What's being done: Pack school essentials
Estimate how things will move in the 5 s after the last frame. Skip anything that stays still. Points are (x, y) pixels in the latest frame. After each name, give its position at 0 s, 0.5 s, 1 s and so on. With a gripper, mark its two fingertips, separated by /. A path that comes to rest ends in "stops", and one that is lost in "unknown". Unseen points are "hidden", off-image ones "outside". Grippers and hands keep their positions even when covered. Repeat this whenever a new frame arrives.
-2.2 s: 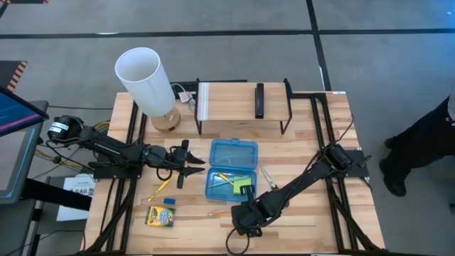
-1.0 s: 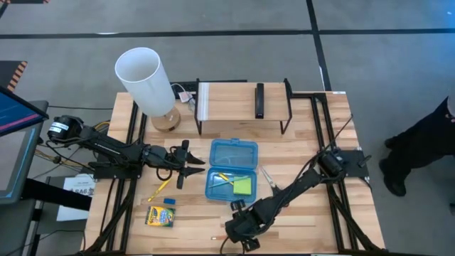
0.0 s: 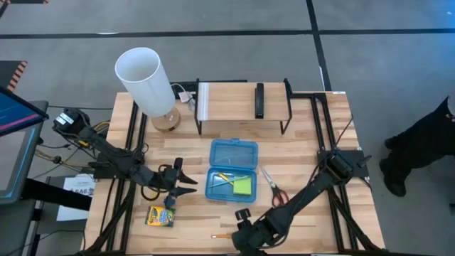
orange pencil: (232, 236) (232, 236) (232, 236) (231, 234) (230, 228) (230, 222) (229, 215) (228, 211) hidden hidden hidden
robot's right gripper: (242, 247)/(238, 236) (238, 245)/(235, 233) (234, 244)/(231, 233) (236, 234)/(234, 224) (235, 222)/(235, 221) (232, 223)/(232, 223) (229, 215)/(229, 215) (226, 201)/(226, 201) (213, 222)/(211, 215) (209, 216)/(207, 207) (212, 216)/(210, 208)

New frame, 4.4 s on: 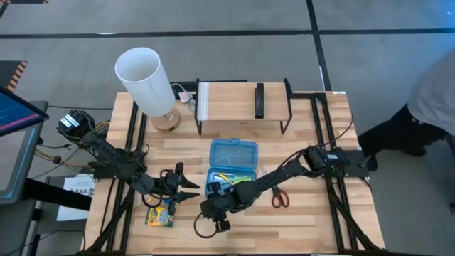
robot's left gripper: (200, 188)/(200, 194) (200, 188)/(200, 194) (200, 188)/(200, 194) (200, 188)/(200, 194) (200, 189)/(200, 194) (201, 204)/(200, 210) (207, 213)/(207, 220) (207, 214)/(207, 222) (206, 215)/(206, 220) (205, 218)/(205, 218) (206, 209)/(206, 210)
robot's right gripper: (209, 216)/(207, 207) (211, 217)/(209, 209) (212, 214)/(212, 209) (214, 213)/(213, 213) (215, 214)/(215, 214) (225, 202)/(225, 202) (244, 200)/(244, 199) (249, 205)/(249, 204) (249, 204)/(249, 203) (249, 204)/(249, 203) (255, 204)/(255, 203)

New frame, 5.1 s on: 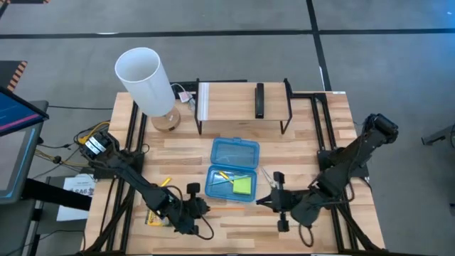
orange pencil: (225, 208) (230, 190) (232, 184) (229, 182) (229, 182) (229, 182) (229, 182) (229, 182) (230, 184) (231, 186) (232, 189)
yellow pen: (159, 189) (159, 189) (159, 189) (159, 189) hidden (159, 188) (160, 187) (164, 184) (184, 182) (208, 181) (233, 180)
robot's left gripper: (209, 208)/(209, 208) (219, 184)/(219, 184) (215, 183)/(215, 184) (204, 176)/(205, 185) (172, 178)/(176, 185) (160, 178)/(165, 184) (163, 181)/(165, 183) (168, 178)/(169, 178) (201, 173)/(201, 173) (228, 180)/(228, 180) (222, 182)/(222, 182)
robot's right gripper: (257, 204)/(257, 203) (262, 206)/(262, 205) (262, 206)/(262, 205) (262, 207)/(262, 206) (261, 206)/(261, 205) (260, 204)/(260, 203) (260, 204)/(260, 203) (260, 204)/(260, 203) (258, 200)/(258, 199) (260, 204)/(260, 203) (267, 200)/(267, 199)

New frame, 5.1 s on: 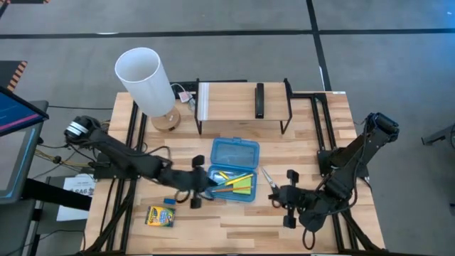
red-handled scissors: (275, 189) (275, 189) (275, 189) (275, 190) (277, 190) (284, 186) (276, 189) (235, 179) stops
robot's left gripper: (217, 184)/(217, 184) (203, 187)/(203, 187) (203, 187)/(203, 187) (203, 186)/(203, 186) (203, 186)/(203, 186) (203, 186)/(203, 186) (203, 186)/(203, 186) (203, 186)/(203, 186) (203, 186)/(203, 186) (203, 187)/(203, 187) (200, 195)/(200, 195)
robot's right gripper: (269, 198)/(269, 197) (276, 200)/(277, 196) (281, 200)/(284, 194) (283, 197)/(286, 192) (287, 192)/(288, 191) (295, 188)/(295, 188) (286, 188)/(286, 188) (246, 179)/(246, 179) (244, 176)/(244, 176) (247, 179)/(248, 175) (257, 192)/(257, 187)

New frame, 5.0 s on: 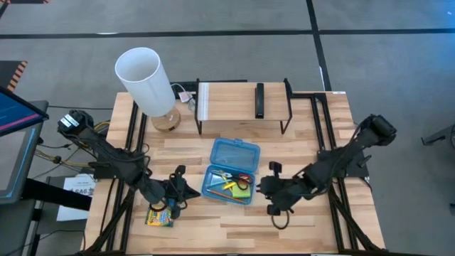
blue eraser: (169, 201) (169, 201) (169, 201) hidden hidden hidden (226, 175) hidden (217, 181) stops
robot's left gripper: (200, 195)/(200, 195) (177, 192)/(178, 196) (170, 193)/(171, 200) (169, 197)/(170, 203) (170, 196)/(170, 197) (201, 179)/(201, 179) (220, 176)/(220, 179) (218, 174)/(218, 184) (214, 171)/(215, 181) (188, 189)/(188, 201) (156, 201)/(159, 212)
robot's right gripper: (257, 192)/(257, 187) (254, 198)/(254, 193) (254, 197)/(254, 193) (254, 197)/(254, 193) (254, 197)/(254, 193) (253, 194)/(253, 190) (255, 195)/(255, 191) (255, 195)/(255, 191) (254, 194)/(255, 190) (252, 197)/(252, 193) (238, 205)/(238, 200)

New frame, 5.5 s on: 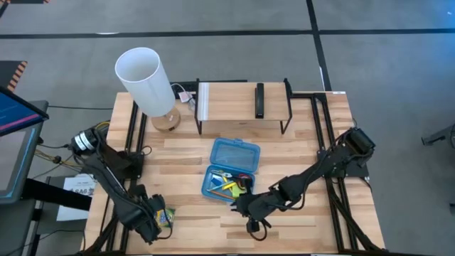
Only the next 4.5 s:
yellow crayon box: (160, 216) (165, 215) (175, 211) (184, 209) (189, 209) (191, 209) (195, 209) (208, 201) (222, 187) (226, 183)
robot's left gripper: (144, 204)/(147, 215) (147, 210)/(149, 220) (162, 207)/(163, 214) (171, 204)/(172, 211) (178, 204)/(178, 211) (181, 204)/(181, 211) (184, 204)/(184, 212) (197, 194)/(196, 202) (211, 181)/(211, 188) (214, 177)/(214, 184)
robot's right gripper: (231, 210)/(231, 205) (231, 212)/(230, 207) (225, 219)/(224, 214) (206, 212)/(205, 208) (203, 213)/(203, 209) (205, 211)/(204, 207) (206, 211)/(205, 207) (217, 205)/(217, 200) (235, 186)/(235, 182) (242, 185)/(242, 182)

